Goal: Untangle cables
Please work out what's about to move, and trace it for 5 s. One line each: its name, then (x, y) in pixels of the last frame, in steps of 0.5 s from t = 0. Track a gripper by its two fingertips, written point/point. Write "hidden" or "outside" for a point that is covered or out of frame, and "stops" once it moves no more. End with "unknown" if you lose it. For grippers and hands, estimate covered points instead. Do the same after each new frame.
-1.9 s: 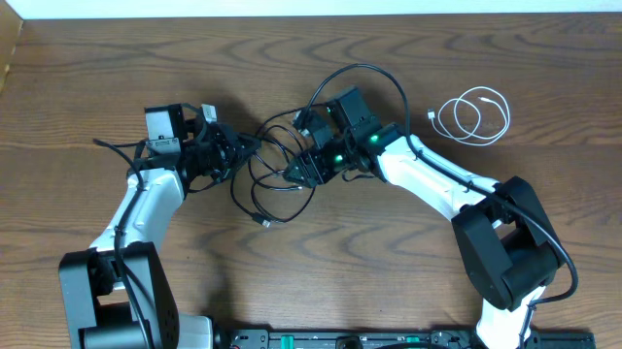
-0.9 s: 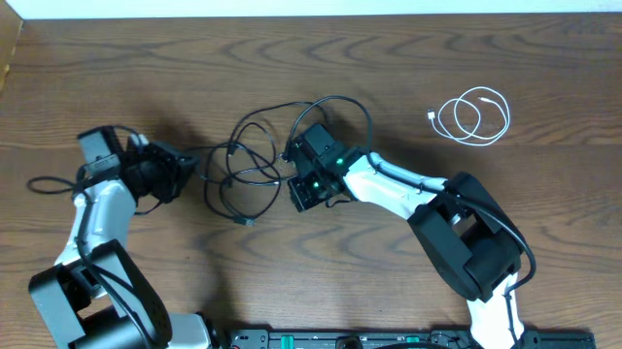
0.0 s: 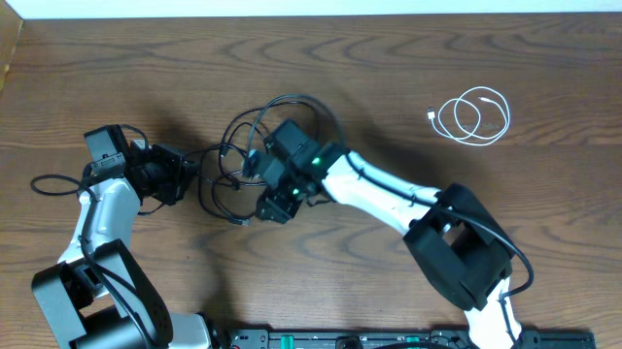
black USB cable: (262, 153) (260, 153) (260, 153) (260, 153) (259, 154) (261, 159) (281, 164) (284, 164) (278, 167) stops
black USB cable: (240, 173) (237, 174) (237, 174) (237, 173) (239, 173) (255, 174) (281, 170) (284, 168) (269, 175) (264, 176) (263, 175)
robot's left gripper: (199, 165)/(199, 164) (197, 166)/(198, 164) (197, 166)/(198, 164) (197, 166)/(198, 164) (197, 166)/(197, 165) (193, 167)/(193, 165) (200, 155)/(200, 153) (197, 159)/(198, 157) (206, 158)/(213, 146) stops
robot's right gripper: (258, 217)/(269, 198) (253, 229)/(254, 213) (253, 221)/(254, 209) (242, 213)/(244, 197) (257, 217)/(257, 213) (308, 200)/(308, 200) (363, 173)/(363, 173) (355, 160)/(358, 158) (323, 147)/(332, 143) (332, 143)/(349, 142) (314, 144)/(327, 146)

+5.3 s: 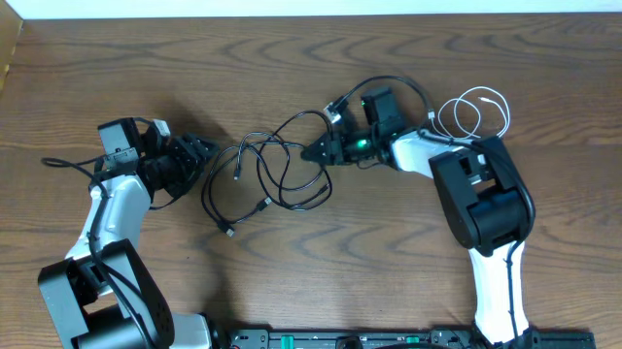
black USB cable: (274, 169) (273, 162) (276, 143) (280, 115) (292, 88) (335, 73) (366, 96) (433, 90) (466, 116) (482, 122) (467, 119)
black USB cable: (262, 175) (260, 175) (264, 170) (269, 167) stops
robot's right gripper: (302, 156)/(310, 156) (309, 145)/(309, 145) (295, 124)/(295, 124) (282, 104)/(282, 104) (300, 43)/(300, 43) (307, 10)/(307, 10) (368, 4)/(368, 4) (455, 26)/(455, 26) (531, 78)/(531, 78) (528, 84)/(532, 84) (481, 82)/(484, 82)

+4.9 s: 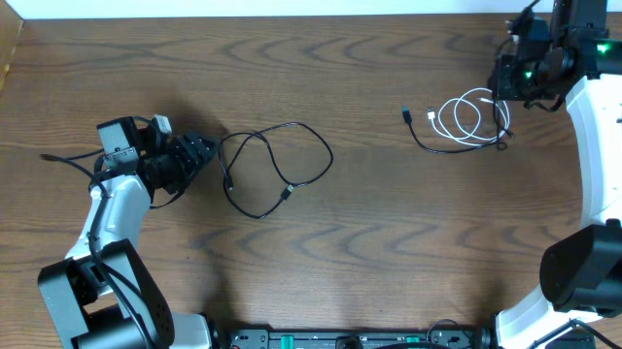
black USB cable: (474, 124) (438, 97) stops
black USB cable: (272, 165) (272, 165) (272, 165) (272, 165) (272, 165) (272, 165) (275, 165) (273, 163) (267, 155) stops
robot's left gripper: (202, 164)/(218, 144) (202, 164)/(218, 144) (208, 156)/(211, 153) (204, 161)/(215, 147) (220, 161)/(237, 148) (218, 160)/(237, 148) (239, 158)/(241, 158) (246, 136)/(247, 136) (254, 102)/(254, 102) (256, 107)/(256, 108) (256, 107)/(256, 108)
robot's right gripper: (486, 83)/(489, 83) (468, 93)/(472, 93) (420, 111)/(420, 111) (343, 123)/(343, 123) (326, 133)/(326, 133) (322, 136)/(323, 136) (322, 136)/(325, 135) (327, 137)/(358, 133) (320, 137)/(344, 143) (297, 148)/(316, 155) (285, 169)/(300, 176)

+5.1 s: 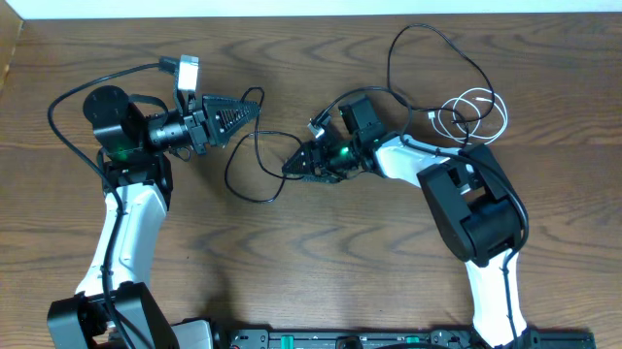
black USB cable: (263, 152) (262, 151) (270, 151) (276, 152) (277, 153) (273, 153) (267, 152) (277, 134) (291, 111) (351, 78) (411, 93)
robot's left gripper: (256, 107)/(256, 108) (256, 108)/(256, 109) (257, 109)/(257, 109) (264, 127)/(264, 124) (256, 145)/(265, 129) (220, 157)/(244, 137) (185, 160)/(216, 139) stops
robot's right gripper: (284, 170)/(299, 177) (289, 163)/(291, 164) (306, 150)/(306, 150) (308, 151)/(308, 151) (311, 155)/(311, 155) (309, 153)/(309, 153) (309, 153)/(309, 153) (310, 133)/(310, 133) (306, 85)/(306, 85) (378, 50)/(378, 50) (457, 74)/(457, 74)

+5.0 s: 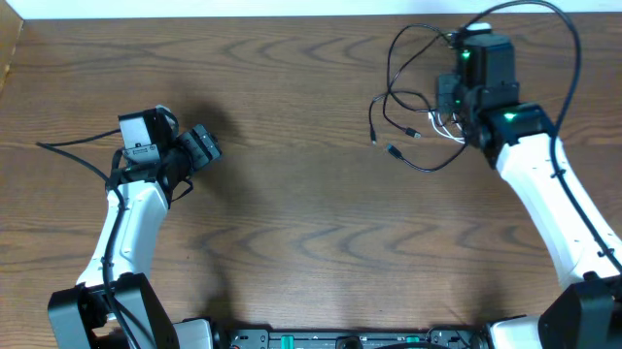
black USB cable: (411, 93) (426, 111) (428, 119) stops
robot's left gripper: (183, 160)/(215, 139) (183, 160)/(215, 139) (183, 160)/(215, 139) (193, 161)/(225, 141) (199, 171)/(232, 151) stops
robot's right gripper: (457, 74)/(457, 74) (454, 102)/(475, 102) (437, 101)/(486, 101) (381, 127)/(417, 125) (331, 151)/(366, 140) (304, 159)/(338, 142) (306, 157)/(341, 140) (306, 157)/(341, 140) (309, 157)/(344, 140) (337, 108)/(377, 91) (338, 114)/(378, 98)

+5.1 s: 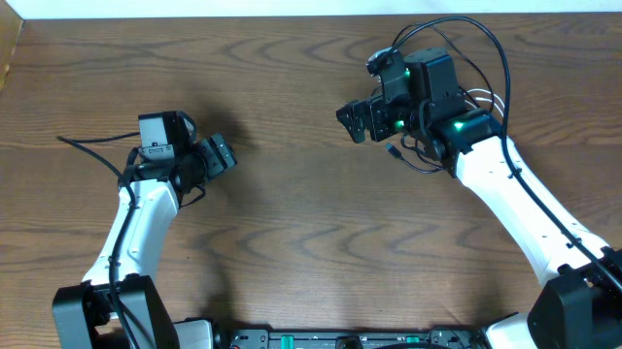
robot's right gripper: (338, 114)/(378, 98) (338, 114)/(378, 98) (335, 119)/(375, 102) (349, 119)/(393, 96) (359, 164)/(402, 148) (370, 170)/(414, 149) (387, 213)/(429, 188) (417, 214)/(464, 186) (412, 215)/(461, 174) (418, 219)/(467, 186) (420, 220)/(466, 189)

